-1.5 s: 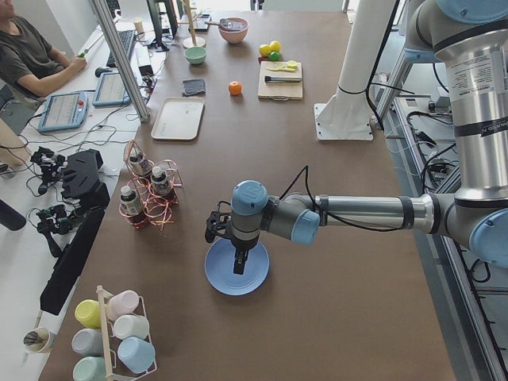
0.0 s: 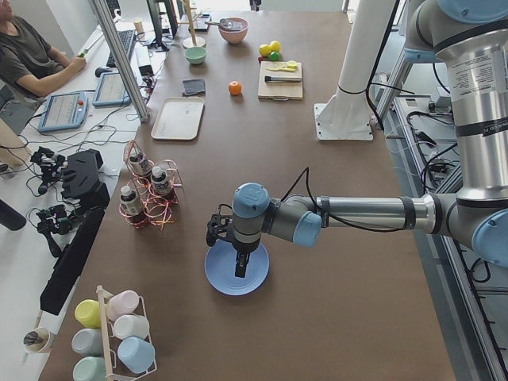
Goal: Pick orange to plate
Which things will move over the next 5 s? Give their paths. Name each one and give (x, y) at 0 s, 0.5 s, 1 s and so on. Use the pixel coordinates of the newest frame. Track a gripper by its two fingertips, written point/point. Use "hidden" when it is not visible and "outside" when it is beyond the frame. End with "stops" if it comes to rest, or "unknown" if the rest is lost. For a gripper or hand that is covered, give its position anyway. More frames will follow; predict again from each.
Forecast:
blue plate: (237, 264) (237, 264) (237, 264) (237, 264) (236, 262) (234, 260) (233, 257) (222, 212) (229, 155) (241, 129) (255, 113)
robot's left gripper: (240, 273)/(245, 247) (229, 285)/(235, 258) (214, 305)/(221, 279) (218, 307)/(225, 281) (222, 303)/(228, 280) (224, 299)/(227, 286) (225, 289)/(225, 288) (218, 246)/(218, 245) (231, 179)/(231, 178) (250, 138)/(249, 137) (263, 128)/(263, 127)
robot's right gripper: (257, 11)/(251, 6) (255, 11)/(250, 6) (254, 11)/(249, 6) (253, 12)/(249, 7) (254, 13)/(248, 9) (254, 14)/(249, 9) (254, 14)/(249, 10) (251, 20)/(245, 16) (247, 35)/(243, 30) (246, 64)/(243, 57) (242, 81)/(240, 73)

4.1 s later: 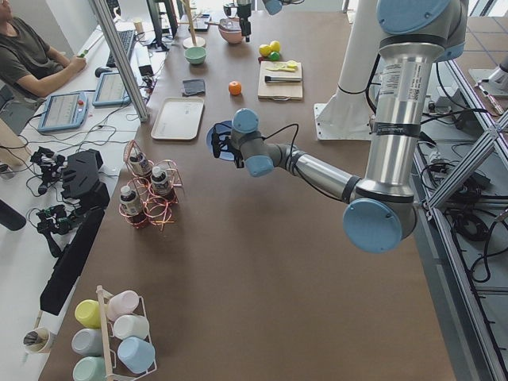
blue plate: (231, 141) (245, 125) (258, 111) (259, 113) stops
robot's left gripper: (236, 164)/(236, 163) (255, 132)/(255, 131) (264, 128)/(264, 128) (265, 130)/(265, 129) (264, 132)/(264, 131) (263, 132)/(261, 121) (250, 141)/(249, 124) (243, 150)/(243, 133) stops
robot's right gripper: (247, 41)/(243, 36) (245, 70)/(243, 63) (240, 84)/(238, 76) (234, 90)/(233, 81) (232, 91)/(231, 84) (234, 87)/(234, 81) (255, 101)/(255, 94) (261, 114)/(261, 107) (260, 117)/(260, 109) (259, 117)/(260, 109) (253, 108)/(255, 99)

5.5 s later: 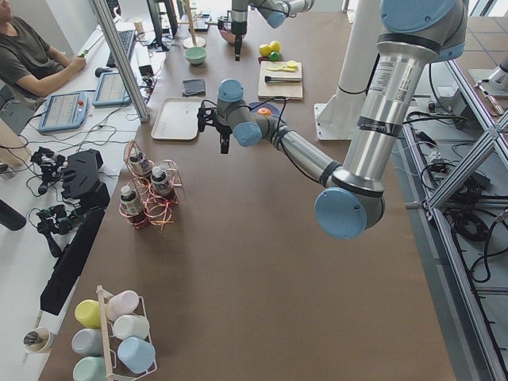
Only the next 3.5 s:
robot's left gripper: (223, 154)/(224, 135) (212, 211)/(218, 189) (213, 263)/(223, 236) (224, 272)/(232, 244) (226, 276)/(234, 248) stops
robot's right gripper: (236, 60)/(237, 53) (235, 19)/(232, 12) (244, 1)/outside outside stops

